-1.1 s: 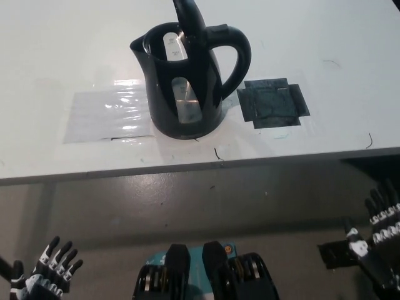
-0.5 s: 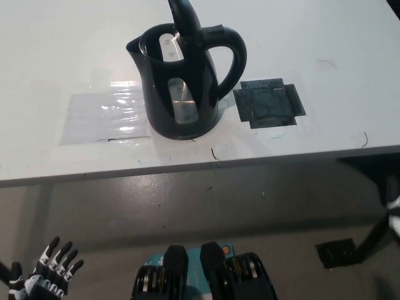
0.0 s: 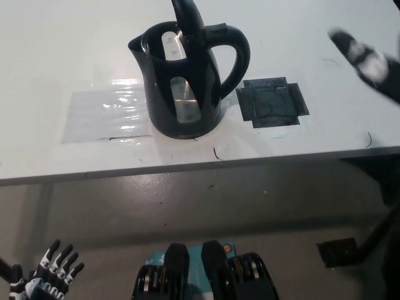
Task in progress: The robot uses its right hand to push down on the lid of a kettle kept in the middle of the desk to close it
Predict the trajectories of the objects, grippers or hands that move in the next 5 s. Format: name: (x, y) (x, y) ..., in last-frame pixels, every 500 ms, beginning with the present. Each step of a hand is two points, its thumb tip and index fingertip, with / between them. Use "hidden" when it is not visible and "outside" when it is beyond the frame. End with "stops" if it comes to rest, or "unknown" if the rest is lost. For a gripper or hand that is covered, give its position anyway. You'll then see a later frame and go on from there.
black kettle lid: (189, 15) (189, 15) (189, 15) (186, 14) (181, 14) (177, 13) (174, 15) (182, 14) (176, 23) (169, 33) (169, 38)
left robot hand: (17, 266)/(58, 241) (23, 268)/(65, 243) (32, 269)/(76, 244) (47, 275)/(92, 248) (68, 277)/(111, 253) (89, 274)/(129, 255) (93, 277)/(131, 259) (92, 277)/(131, 260) (95, 274)/(134, 257) (99, 271)/(138, 253) (99, 269)/(139, 251)
right robot hand: (331, 31)/(399, 0) (208, 0)/(265, 0) (159, 0)/(203, 0) (143, 7)/(184, 0) (137, 16)/(177, 0) (134, 17)/(173, 0) (127, 9)/(168, 0) (114, 0)/(158, 0) (115, 10)/(159, 0) (118, 22)/(163, 0) (122, 33)/(166, 0)

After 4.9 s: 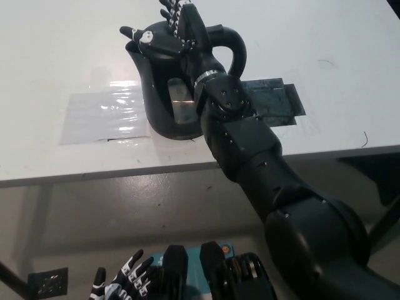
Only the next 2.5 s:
left robot hand: (101, 269)/(141, 251) (91, 271)/(132, 253) (85, 270)/(125, 253) (73, 266)/(114, 248) (54, 261)/(95, 242) (41, 258)/(84, 237)
right robot hand: (121, 29)/(165, 0) (125, 42)/(168, 0) (203, 87)/(230, 34) (312, 185)/(340, 132) (362, 256)/(395, 208) (364, 261)/(399, 220)

